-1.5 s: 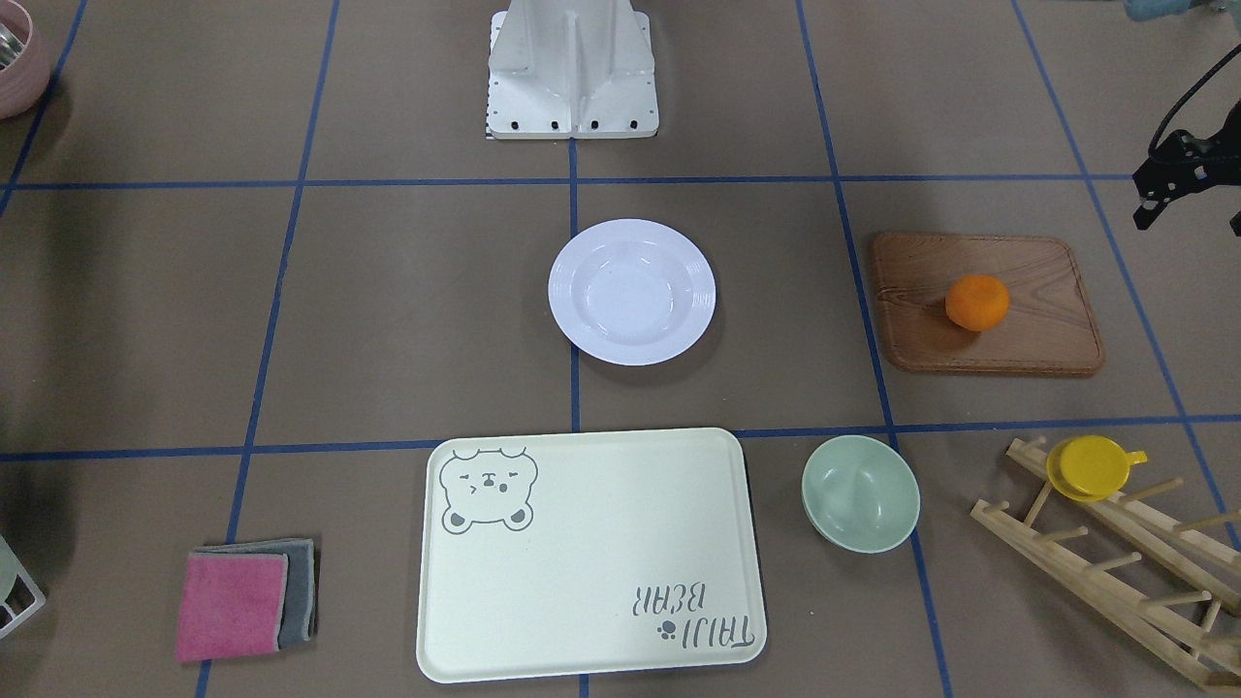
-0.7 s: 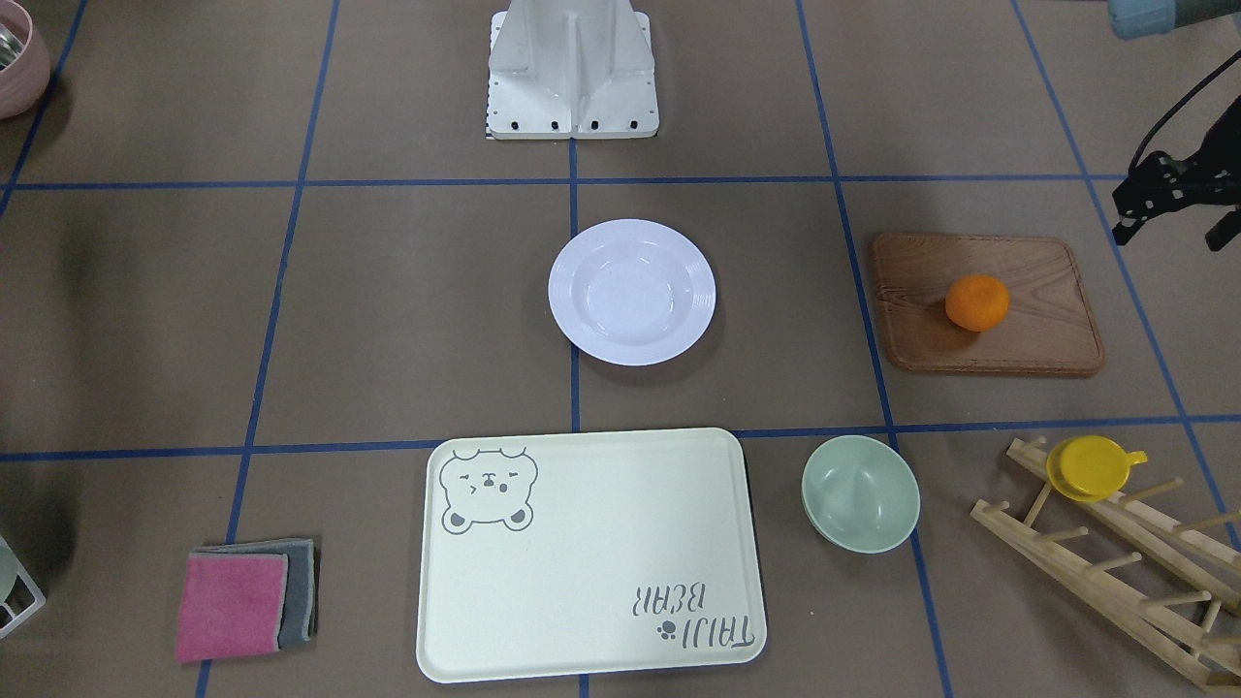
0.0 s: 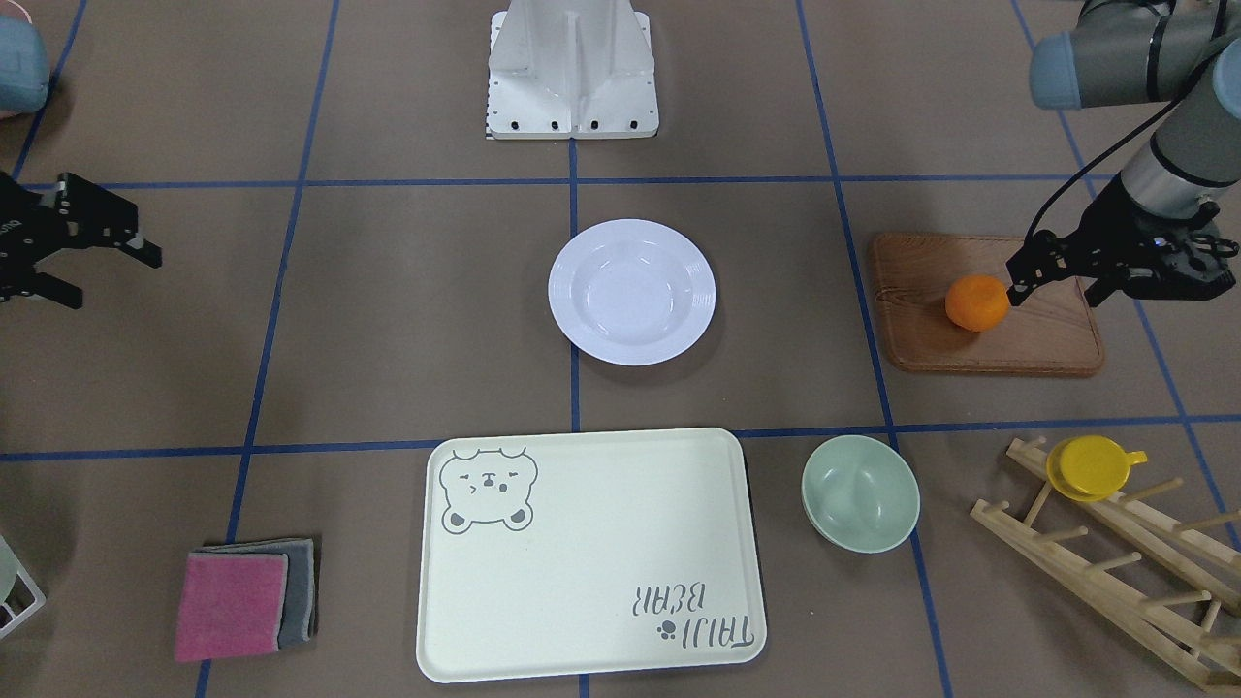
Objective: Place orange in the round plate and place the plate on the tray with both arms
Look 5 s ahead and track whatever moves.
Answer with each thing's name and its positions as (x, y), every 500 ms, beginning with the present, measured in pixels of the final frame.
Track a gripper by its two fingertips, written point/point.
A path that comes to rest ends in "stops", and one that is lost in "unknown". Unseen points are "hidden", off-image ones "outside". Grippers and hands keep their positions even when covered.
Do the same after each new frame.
orange: (977, 302) (977, 302) (977, 302) (977, 302) (968, 302) (957, 301) (939, 300) (845, 289) (722, 277) (680, 280) (650, 284)
robot's left gripper: (1087, 300)/(1015, 299) (1061, 312)/(992, 313) (1040, 315)/(974, 316) (1022, 311)/(959, 313) (1007, 307)/(946, 309) (997, 306)/(941, 309) (964, 303)/(913, 303) (867, 286)/(812, 289) (747, 274)/(692, 279) (704, 264)/(650, 266) (697, 257)/(631, 258)
robot's right gripper: (162, 261)/(88, 301) (292, 278)/(236, 313) (347, 278)/(292, 312) (351, 278)/(297, 312) (352, 277)/(298, 311) (354, 280)/(299, 314) (384, 283)/(328, 319) (480, 271)/(433, 309) (542, 255)/(504, 293) (559, 255)/(522, 290) (570, 261)/(533, 294)

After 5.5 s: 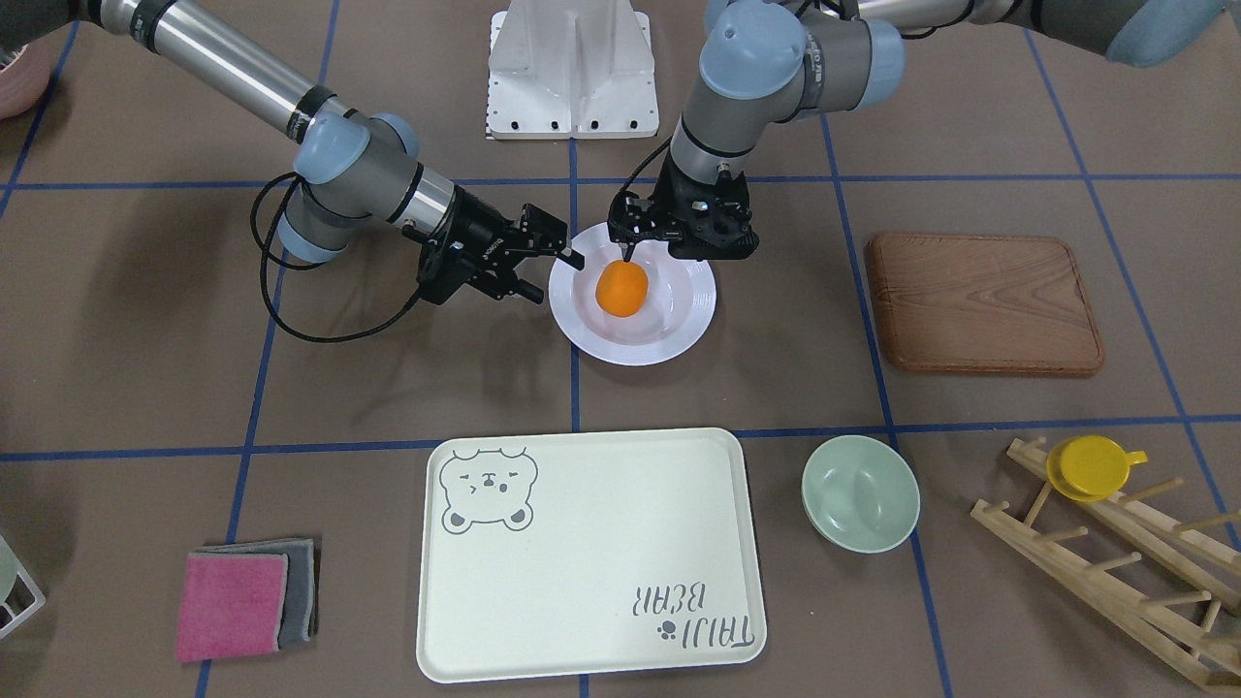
orange: (622, 289) (654, 290) (685, 291) (691, 287) (696, 283) (700, 282) (704, 282) (708, 281) (709, 288) (704, 322) (693, 376)
white round plate: (632, 291) (644, 289) (656, 287) (662, 285) (667, 283) (671, 282) (675, 280) (679, 279) (680, 283) (673, 314) (661, 363)
robot's left gripper: (698, 255)/(632, 255) (704, 257)/(638, 257) (737, 263)/(668, 257) (782, 270)/(712, 260) (792, 271)/(721, 261) (793, 270)/(722, 260) (794, 271)/(723, 261) (797, 272)/(726, 262) (799, 273)/(728, 263) (803, 274)/(732, 265) (880, 285)/(807, 273)
robot's right gripper: (583, 266)/(545, 299) (598, 271)/(562, 302) (600, 277)/(580, 295) (601, 279)/(594, 285) (598, 282)/(596, 284) (604, 281)/(602, 283) (607, 280)/(606, 281) (611, 276)/(609, 278) (614, 274)/(612, 275) (610, 280)/(608, 281) (597, 314)/(596, 315)

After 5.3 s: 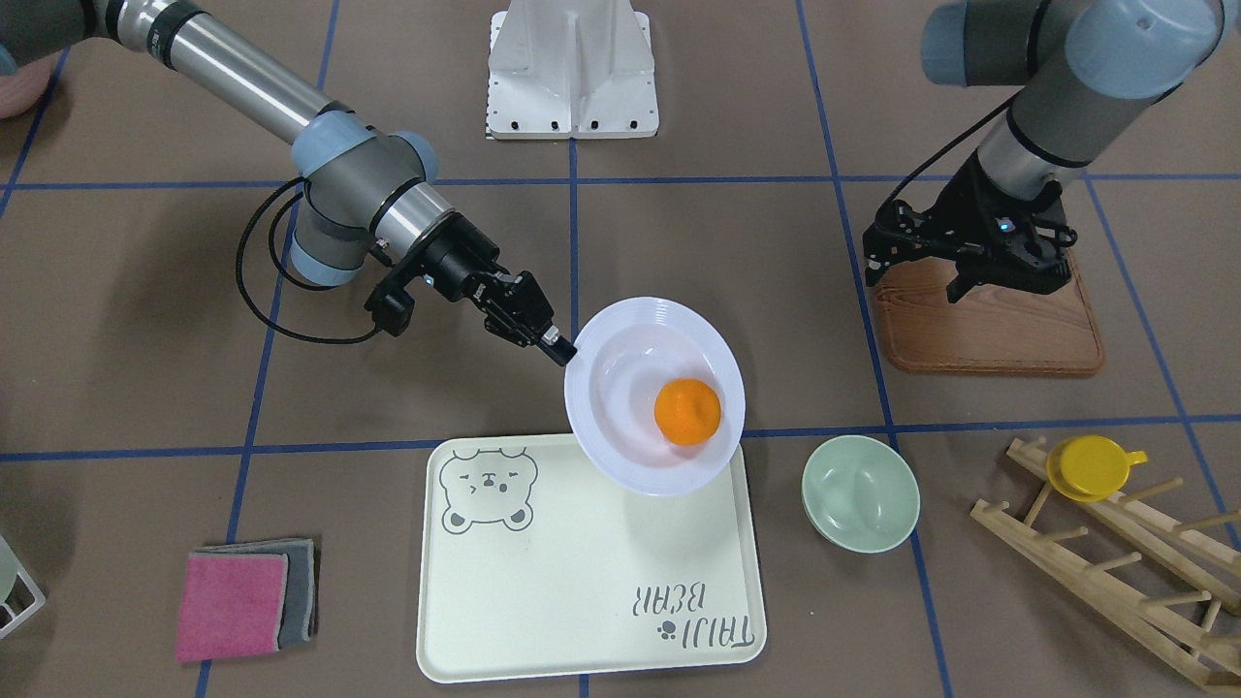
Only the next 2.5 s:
orange: (686, 411) (654, 469) (622, 528) (591, 555) stops
white round plate: (654, 396) (623, 452) (592, 509) (573, 538) stops
robot's left gripper: (948, 295)/(874, 279) (968, 298)/(893, 281) (969, 298)/(894, 281) (973, 298)/(897, 281) (985, 299)/(909, 282) (1096, 287)/(1016, 267)
robot's right gripper: (571, 362)/(570, 363) (544, 424)/(543, 425) (511, 464)/(510, 465) (519, 480)/(493, 480) (511, 424)/(442, 427) (365, 377)/(271, 385)

